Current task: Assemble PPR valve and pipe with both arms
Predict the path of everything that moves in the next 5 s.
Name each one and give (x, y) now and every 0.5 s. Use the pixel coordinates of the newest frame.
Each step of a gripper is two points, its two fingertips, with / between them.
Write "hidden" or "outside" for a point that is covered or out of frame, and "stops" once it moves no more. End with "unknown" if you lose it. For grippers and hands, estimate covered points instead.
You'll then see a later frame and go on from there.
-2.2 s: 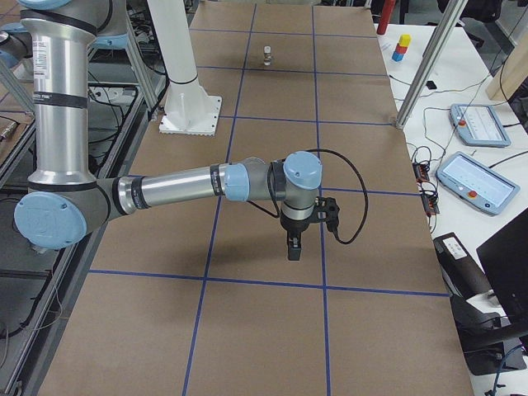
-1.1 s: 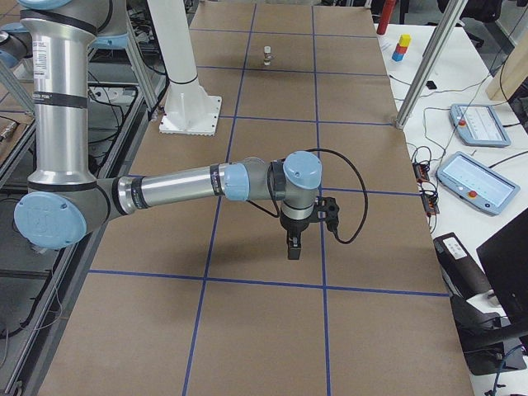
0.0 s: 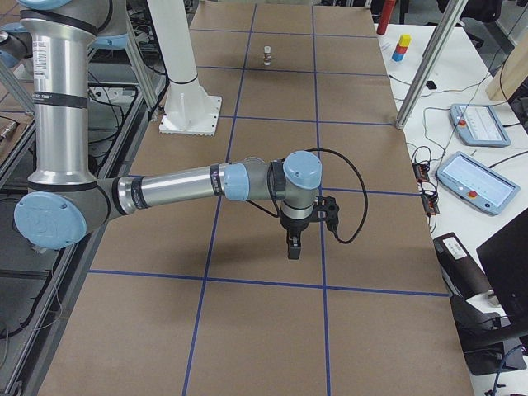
white PPR valve with brass body: (267, 56) (267, 56) (267, 56) (267, 56) (267, 56) (267, 56) (267, 56) (267, 56) (269, 58) (272, 61) (285, 74)
robot's left gripper: outside (286, 11)/(285, 17) (276, 30)/(275, 38) (271, 38)/(269, 47) (270, 44)/(268, 53) (269, 47)/(268, 54) (269, 48)/(267, 54) (268, 48)/(267, 54) (267, 50)/(266, 54) (271, 53)/(270, 57) (284, 63)/(284, 67)
robot's right gripper: (290, 229)/(292, 256) (290, 226)/(292, 253) (290, 223)/(292, 250) (290, 222)/(292, 249) (289, 219)/(292, 245) (288, 218)/(291, 244) (288, 217)/(292, 243) stops

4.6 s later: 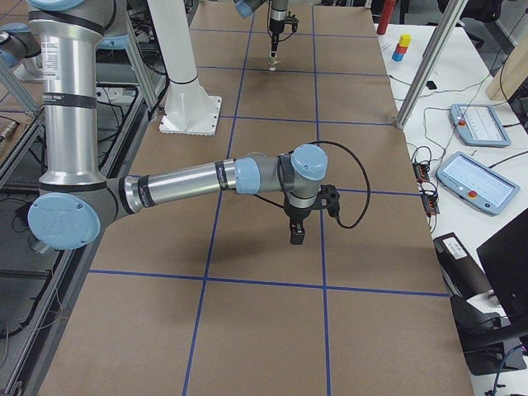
white PPR valve with brass body: (273, 62) (289, 78) (304, 94) (311, 106) (311, 110) (310, 110) (308, 111) (305, 111) (302, 111) stops
robot's left gripper: (273, 55)/(273, 59) (288, 68)/(288, 72) (307, 89)/(308, 94) (312, 100)/(313, 104) (311, 103)/(312, 108) (310, 104)/(310, 109) (309, 104)/(309, 108) (304, 103)/(305, 108) (302, 104)/(302, 108) stops

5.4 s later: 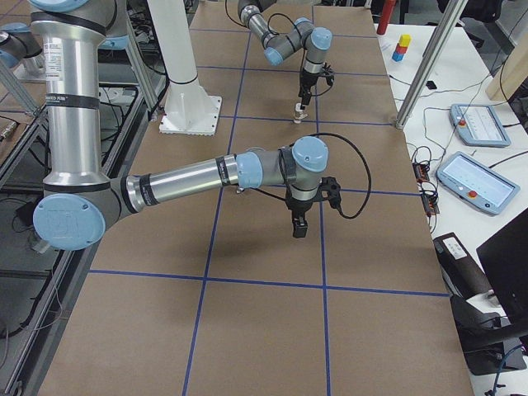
robot's left gripper: (300, 99)/(301, 110) (291, 78)/(292, 88) (287, 55)/(288, 64) (292, 47)/(292, 56) stops
robot's right gripper: (291, 210)/(296, 235) (286, 202)/(292, 226) (282, 183)/(286, 205) (268, 174)/(265, 195) (250, 166)/(245, 185) (241, 168)/(237, 185) (238, 174)/(235, 190) (238, 178)/(236, 190) (238, 179)/(236, 189) stops

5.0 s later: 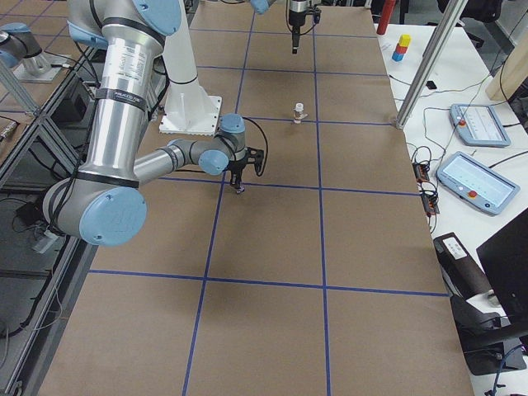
small metal pipe fitting: (240, 190) (260, 163) (279, 137) (292, 115) (302, 98) stops
robot's left gripper: (294, 46)/(294, 55) (294, 46)/(294, 54) (295, 42)/(293, 52) (300, 37)/(297, 46) stops
robot's right gripper: (239, 182)/(238, 189) (248, 172)/(247, 177) (279, 129)/(277, 134) (296, 98)/(294, 101) (303, 92)/(301, 95) (303, 93)/(301, 96) (303, 95)/(300, 98) stops

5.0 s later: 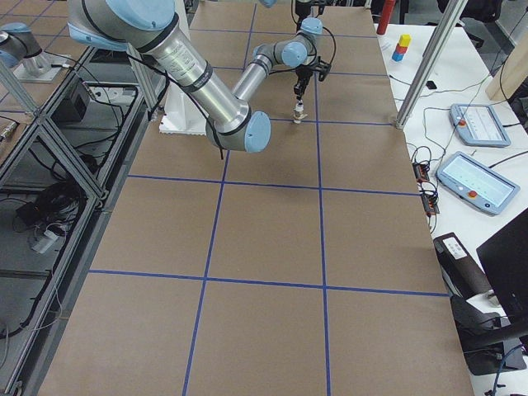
robot's left gripper: (301, 34)/(298, 43) (301, 34)/(298, 43) (301, 34)/(298, 43) (301, 34)/(298, 43) (301, 34)/(298, 42) (300, 33)/(297, 42) (300, 34)/(297, 42) (300, 33)/(297, 42) (300, 29)/(297, 37) (300, 13)/(296, 22) outside/(293, 7)
robot's right gripper: (300, 97)/(298, 100) (300, 97)/(298, 100) (300, 98)/(298, 101) (300, 100)/(298, 103) (301, 100)/(299, 104) (300, 100)/(298, 104) (301, 99)/(297, 104) (303, 94)/(296, 105) (301, 95)/(293, 107) (297, 114)/(291, 130) (290, 151)/(288, 168)

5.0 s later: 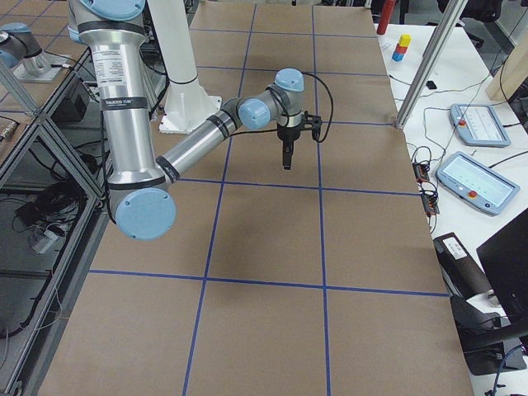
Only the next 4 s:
robot's left gripper: outside/(293, 7) outside/(289, 0) outside outside stops
robot's right gripper: (289, 152)/(288, 170) (287, 183)/(288, 204) (286, 209)/(289, 234) (283, 216)/(285, 241) (285, 214)/(288, 240) (285, 220)/(287, 245) stops

